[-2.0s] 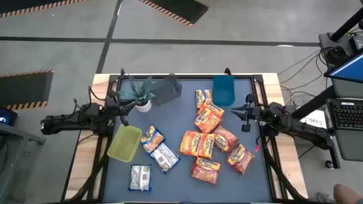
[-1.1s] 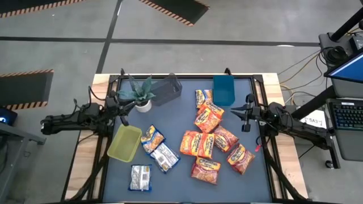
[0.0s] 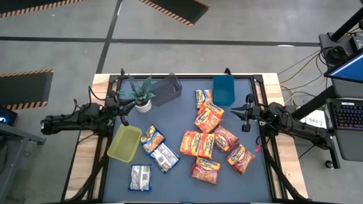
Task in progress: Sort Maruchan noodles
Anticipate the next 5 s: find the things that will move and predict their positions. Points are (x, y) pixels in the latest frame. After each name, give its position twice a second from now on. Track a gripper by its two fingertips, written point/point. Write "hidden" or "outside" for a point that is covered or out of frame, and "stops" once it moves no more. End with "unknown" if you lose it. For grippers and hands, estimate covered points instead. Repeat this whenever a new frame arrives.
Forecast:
robot's left gripper: (136, 100)/(137, 102) (136, 100)/(137, 102) (136, 100)/(137, 102) (136, 100)/(137, 102) (136, 100)/(137, 102) (136, 100)/(137, 102) (130, 93)/(130, 95) (133, 96)/(131, 99) (157, 108)/(156, 111) (183, 125)/(183, 127) (193, 126)/(193, 129)
robot's right gripper: (229, 112)/(229, 111) (229, 112)/(229, 111) (229, 112)/(229, 111) (229, 112)/(229, 111) (229, 112)/(229, 111) (229, 107)/(229, 106) (227, 104)/(228, 104) (227, 104)/(227, 103) (226, 108)/(226, 108) (225, 110)/(225, 109) (226, 101)/(227, 101)

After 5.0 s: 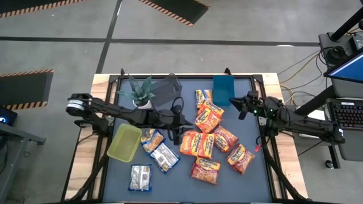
robot's left gripper: (193, 126)/(193, 129) (194, 130)/(195, 132) (194, 129)/(195, 132) (194, 129)/(194, 131) (195, 130)/(195, 132) (197, 126)/(198, 129) (200, 127)/(200, 129) (198, 127)/(198, 130) stops
robot's right gripper: (226, 101)/(227, 100) (224, 104)/(224, 104) (217, 110)/(217, 109) (213, 107)/(213, 107) (215, 115)/(215, 114) (217, 117)/(218, 116) (214, 118)/(219, 115) (209, 119)/(215, 113) (206, 120)/(212, 114) (203, 122)/(209, 116) (202, 123)/(207, 118)

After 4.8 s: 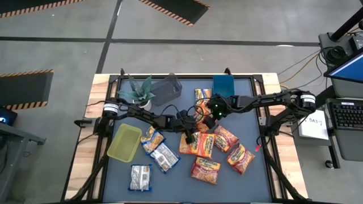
orange Maruchan noodle packet: (204, 119) (204, 119) (204, 119) (204, 119) (203, 118) (202, 114) (203, 106) (214, 96) (226, 87) (232, 84) (232, 82)
robot's left gripper: (196, 126)/(196, 128) (196, 126)/(196, 128) (196, 126)/(196, 128) (196, 126)/(197, 128) (195, 126)/(196, 128) (193, 120)/(193, 123) (185, 114)/(185, 117) (185, 119)/(185, 122) stops
robot's right gripper: (202, 123)/(207, 117) (201, 124)/(206, 118) (200, 125)/(205, 119) (201, 124)/(204, 120) (202, 122)/(204, 120) (202, 117)/(203, 115) (203, 106)/(204, 103) (218, 88)/(219, 84) (229, 84)/(231, 81) (228, 86)/(231, 84) (230, 82)/(234, 82)

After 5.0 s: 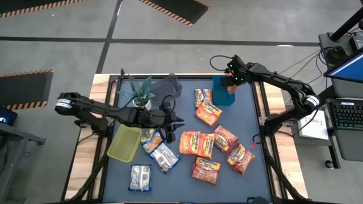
orange Maruchan noodle packet: (232, 82) (229, 80) (227, 80) (226, 80) (226, 81) stops
robot's right gripper: (230, 82)/(234, 82) (226, 81)/(230, 79) (224, 82)/(225, 79) (223, 82)/(224, 79) (223, 83)/(224, 79) (223, 85)/(223, 81) (222, 86)/(223, 82) (222, 86)/(223, 82) (222, 86)/(223, 81) (221, 85)/(223, 79) (223, 84)/(226, 78)

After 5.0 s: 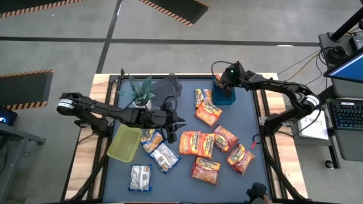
robot's left gripper: (185, 121)/(186, 124) (185, 121)/(186, 124) (185, 121)/(186, 124) (185, 121)/(186, 124) (185, 121)/(186, 124) (185, 123)/(185, 126) (179, 144)/(178, 146) (158, 137)/(160, 138) stops
robot's right gripper: (223, 84)/(226, 78) (223, 78)/(226, 72) (222, 74)/(225, 68) (221, 89)/(222, 87) (216, 92)/(216, 92) (210, 106)/(210, 106) (207, 113)/(207, 113) stops

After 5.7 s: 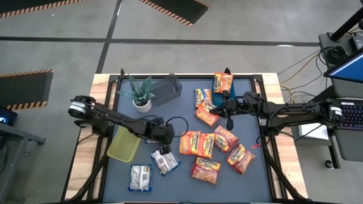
blue and yellow noodle packet: (157, 134) (160, 134) (162, 134) (164, 134) (164, 134) (164, 134) (165, 134) (166, 135) (168, 137) (170, 138) (171, 138)
robot's left gripper: (168, 137)/(169, 140) (161, 133)/(162, 136) (177, 136)/(177, 138) (159, 132)/(161, 134) (154, 126)/(161, 132) (154, 126)/(161, 132) (156, 128)/(162, 133) (160, 130)/(162, 132) (164, 130)/(165, 131) (169, 132)/(170, 133) (170, 132)/(170, 133)

